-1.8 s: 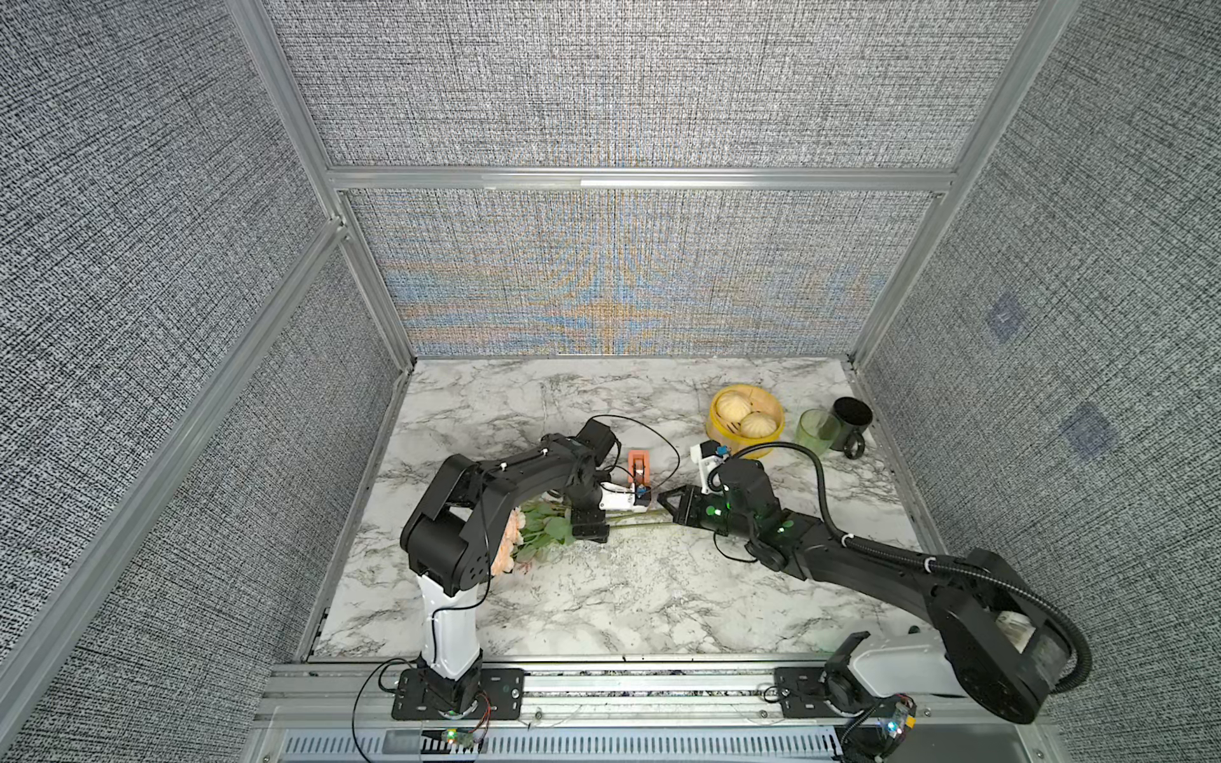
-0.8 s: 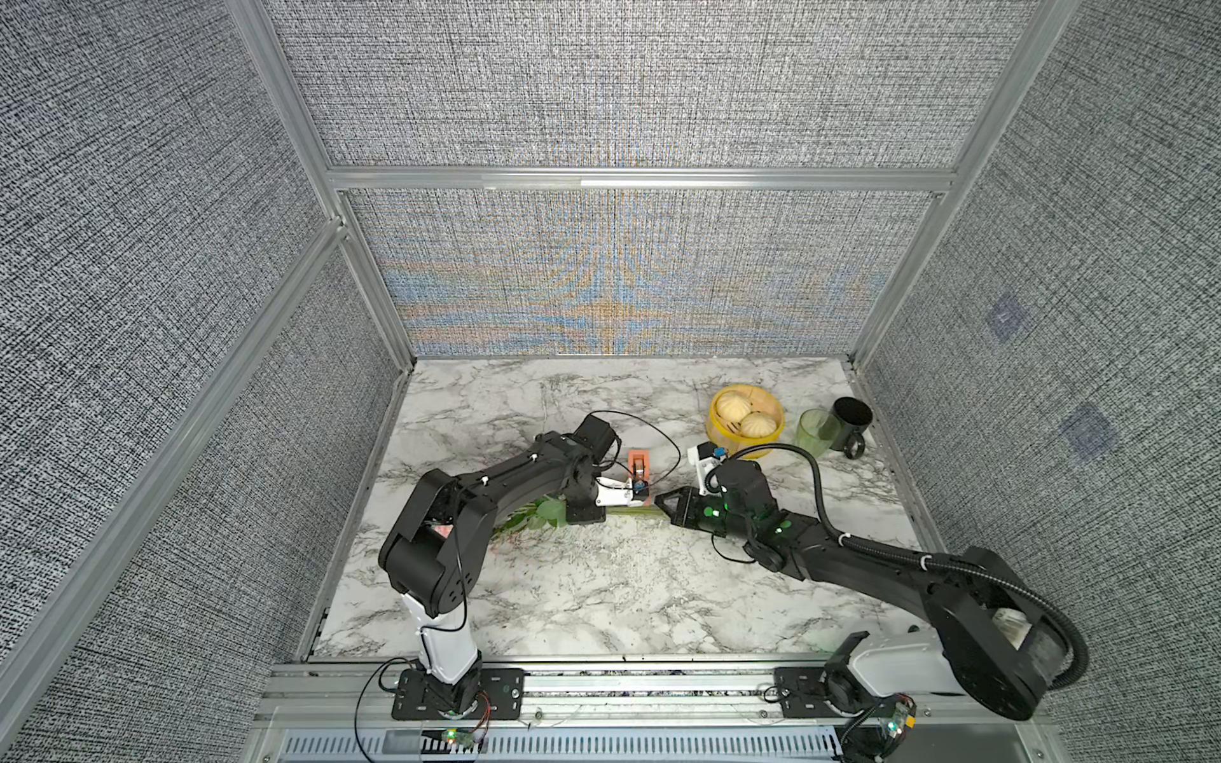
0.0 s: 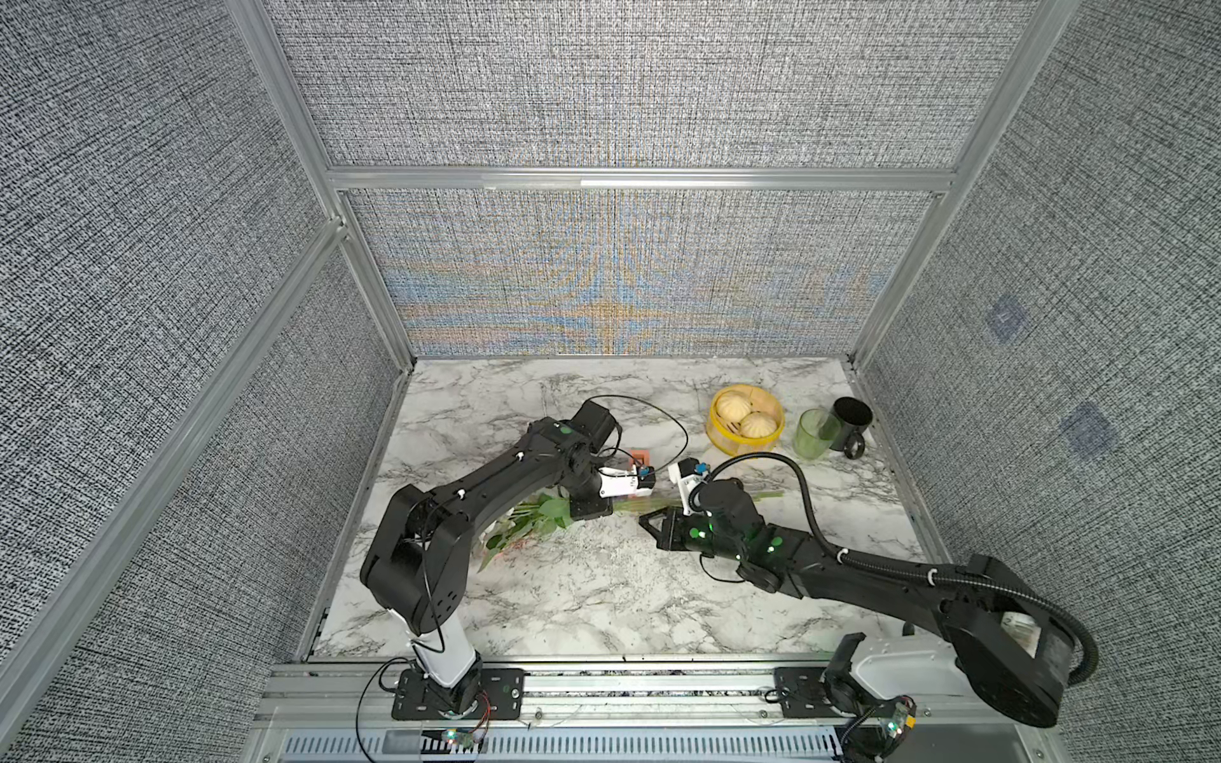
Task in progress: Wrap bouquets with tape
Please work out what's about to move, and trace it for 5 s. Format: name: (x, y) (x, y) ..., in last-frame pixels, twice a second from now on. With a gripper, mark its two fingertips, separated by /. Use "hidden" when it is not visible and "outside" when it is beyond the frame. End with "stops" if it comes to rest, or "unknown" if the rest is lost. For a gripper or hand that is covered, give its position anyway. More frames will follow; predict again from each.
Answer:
robot's left gripper: (606, 510)/(606, 512) (605, 513)/(606, 516) (610, 510)/(610, 512) (613, 508)/(613, 511) (613, 510)/(614, 513) (615, 511)/(616, 513) (611, 512)/(611, 515) (590, 467)/(608, 513) (577, 435)/(607, 474) (592, 472)/(605, 523) (595, 490)/(597, 504)
robot's right gripper: (639, 521)/(640, 521) (640, 545)/(641, 545) (645, 570)/(660, 564) (676, 551)/(697, 519) (647, 522)/(653, 494) (644, 512)/(646, 493) (639, 506)/(639, 505) (624, 493)/(624, 492) stops

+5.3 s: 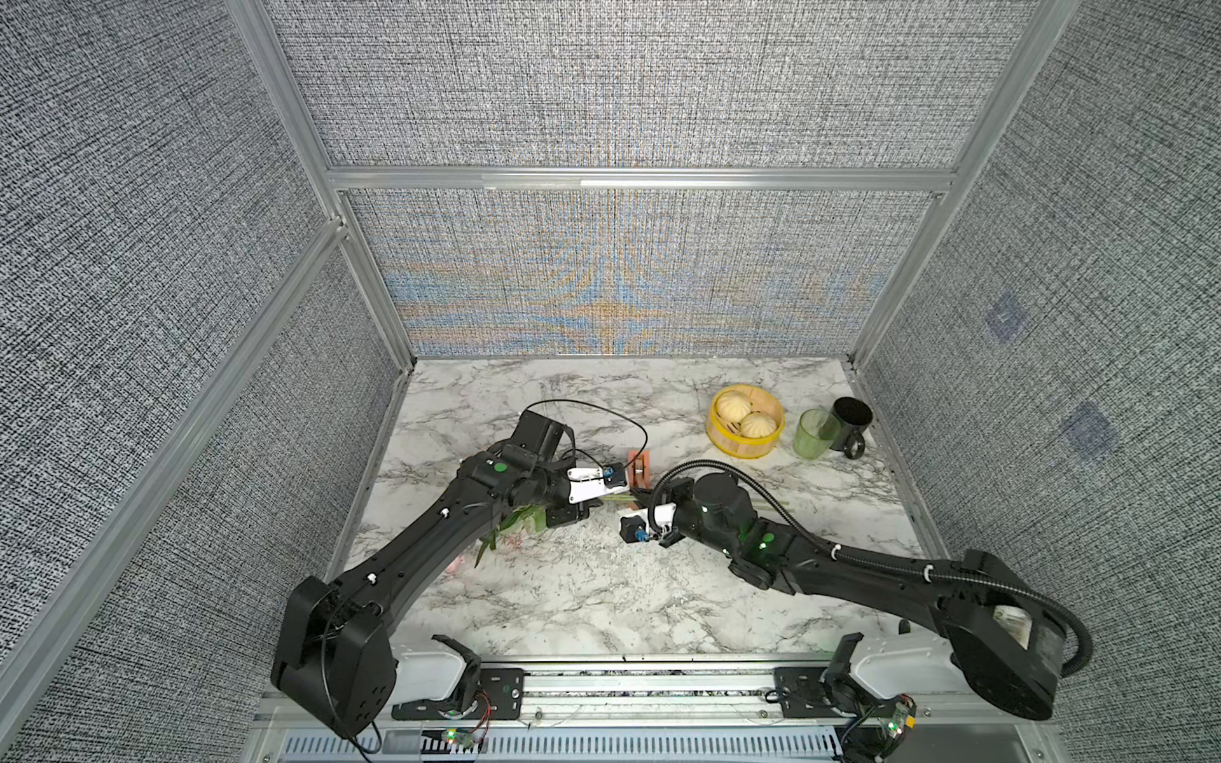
pink flower bouquet: (542, 511) (542, 502) (542, 491) (542, 486) (542, 480) (541, 481) (539, 484) (541, 490) (543, 496) (546, 491) (548, 477)
robot's left gripper: (598, 497)/(598, 501) (597, 491)/(597, 494) (599, 484)/(599, 487) (600, 478)/(600, 481) (597, 476)/(598, 486) (597, 459)/(606, 493) (604, 468)/(611, 501) (606, 476)/(609, 492) (610, 490)/(610, 491) (609, 477)/(609, 480) (613, 479)/(613, 482)
robot's right gripper: (631, 495)/(631, 493) (661, 505)/(668, 471) (663, 490)/(667, 463) (662, 507)/(663, 488) (660, 496)/(660, 494) (654, 482)/(654, 480) (643, 483)/(643, 481) (647, 478)/(647, 477) (649, 474)/(650, 473) (691, 477)/(699, 451) (667, 460)/(674, 447)

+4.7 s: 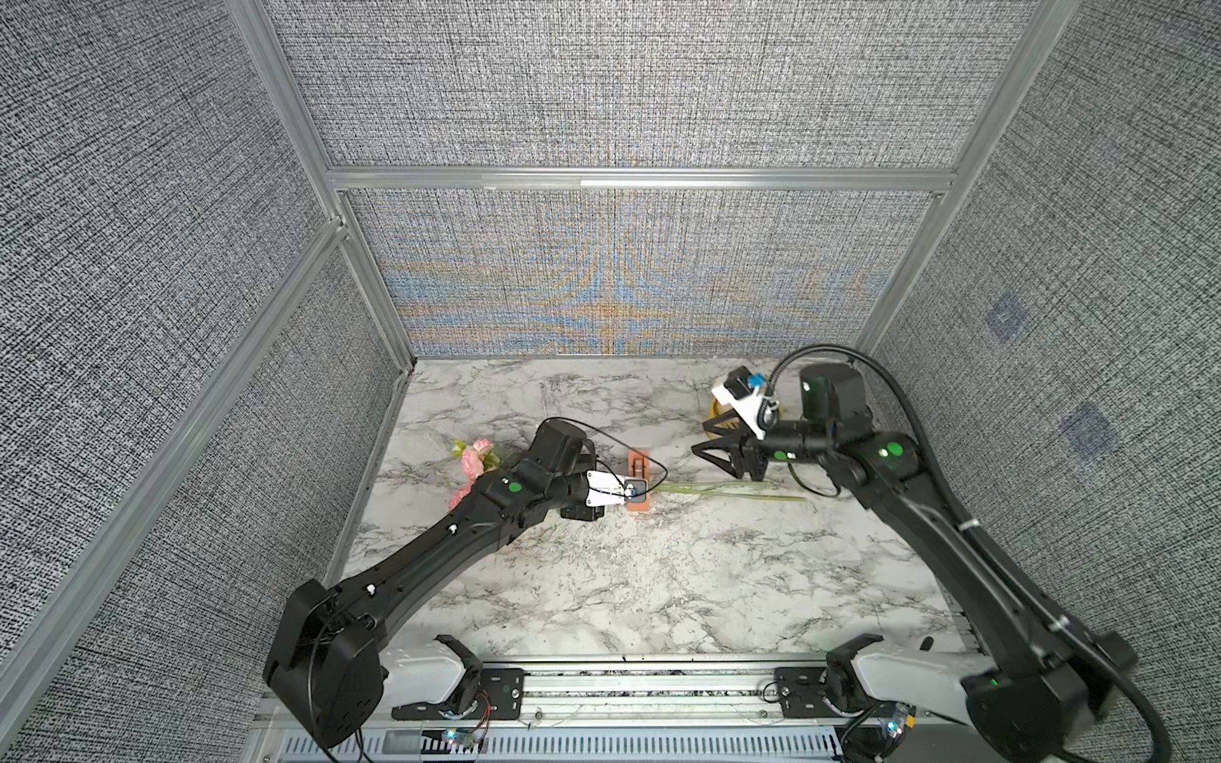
pink flower bouquet: (549, 485) (547, 471) (547, 469) (546, 464) (541, 473) (538, 473) (536, 476) (539, 485) (540, 483) (545, 467) (544, 459)
robot's left gripper: (613, 481)/(613, 484) (615, 472)/(615, 475) (617, 468)/(617, 470) (612, 464)/(612, 475) (602, 454)/(606, 475) (612, 462)/(615, 486) (613, 467)/(616, 488) (614, 482)/(614, 484) (611, 479)/(611, 481) (619, 473)/(619, 475) (623, 454)/(623, 456)
robot's right gripper: (692, 449)/(702, 428) (657, 483)/(662, 473) (653, 499)/(658, 489) (655, 485)/(656, 484) (653, 486)/(653, 484) (646, 487)/(647, 485) (645, 478)/(645, 476) (647, 475)/(648, 473) (683, 520)/(683, 487) (667, 437)/(675, 421) (664, 492)/(672, 477)

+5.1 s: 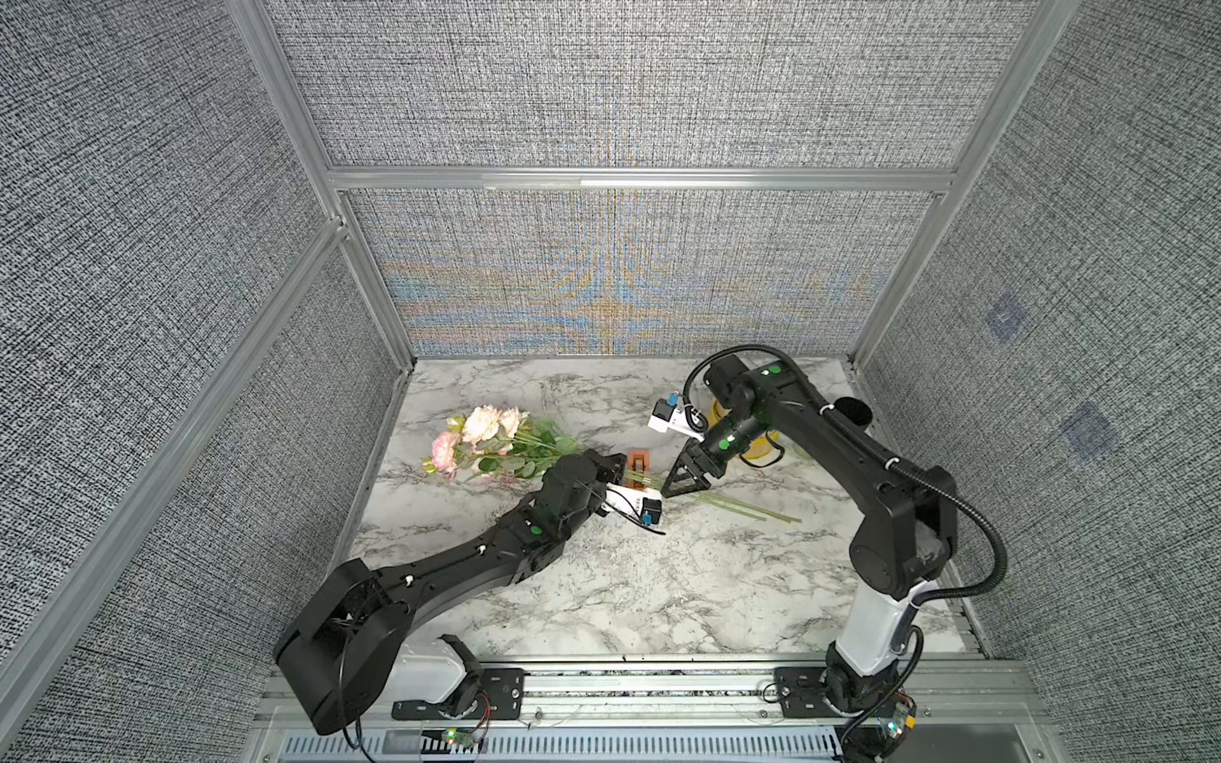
pink flower bouquet: (544, 458) (541, 461) (539, 462) (538, 472) (540, 502) (542, 493) (543, 485) (547, 475) (547, 462) stops
robot's left gripper: (623, 455)/(622, 457) (622, 453)/(622, 455) (605, 452)/(609, 470) (613, 468)/(616, 495) (616, 481)/(616, 506) (620, 493)/(620, 496) (622, 482)/(622, 485) (623, 472)/(623, 474) (625, 464)/(624, 466) stops
robot's right gripper: (665, 495)/(672, 480) (663, 498)/(664, 496) (658, 481)/(658, 479) (651, 475)/(651, 473) (645, 474)/(645, 472) (653, 466)/(654, 464) (673, 519)/(683, 468) (678, 447)/(697, 432) (655, 499)/(663, 486) (666, 491)/(672, 480) (666, 494)/(672, 484)

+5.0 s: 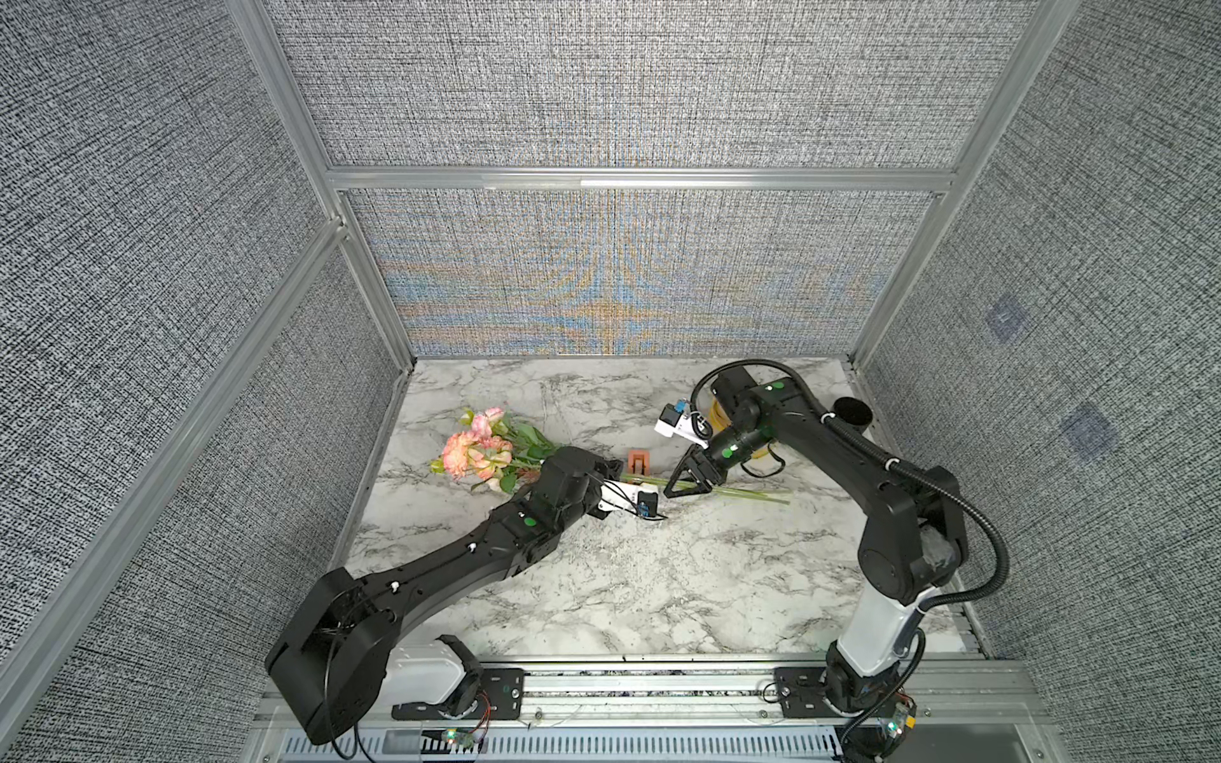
pink flower bouquet: (540, 460) (542, 464) (542, 452) (541, 469) (538, 475) (541, 493) (543, 496) (544, 491) (545, 471) (547, 452) (567, 438)
robot's left gripper: (620, 462)/(620, 464) (611, 453)/(613, 469) (600, 442)/(609, 466) (615, 446)/(620, 477) (617, 457)/(619, 487) (616, 473)/(616, 492) (616, 487)/(616, 490) (618, 482)/(618, 485) (623, 484)/(623, 487) (631, 469)/(630, 471) (636, 463)/(635, 465)
robot's right gripper: (666, 494)/(672, 484) (666, 480)/(667, 479) (667, 479)/(667, 478) (664, 480)/(664, 479) (660, 470)/(661, 468) (656, 477)/(656, 476) (659, 479)/(659, 473) (691, 510)/(704, 474) (703, 437)/(719, 429) (669, 490)/(682, 483) (668, 497)/(668, 497)

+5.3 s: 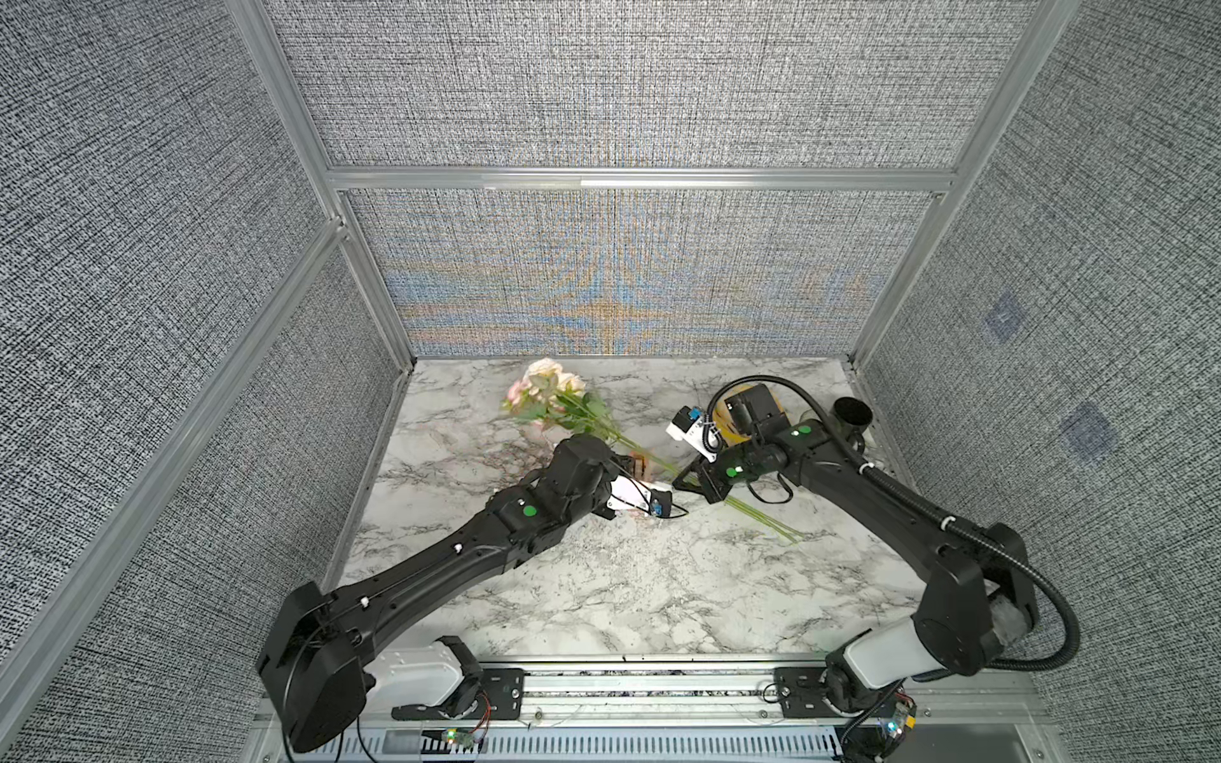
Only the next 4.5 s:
pink flower bouquet: (593, 425) (538, 465) (536, 481) (538, 490) (543, 498) (547, 481) (551, 471) (544, 467) stops
robot's left gripper: (630, 456)/(628, 469) (596, 410)/(610, 452) (600, 451)/(610, 498) (602, 466)/(607, 501) (606, 489)/(606, 491) (604, 472)/(604, 475) (615, 474)/(615, 477) (614, 481)/(613, 483) stops
robot's right gripper: (674, 485)/(675, 484) (669, 487)/(670, 485) (651, 471)/(651, 470) (655, 464)/(655, 463) (661, 463)/(661, 462) (670, 487)/(676, 455) (702, 450)/(732, 419) (670, 504)/(689, 480) (667, 513)/(673, 503) (673, 506)/(673, 504)

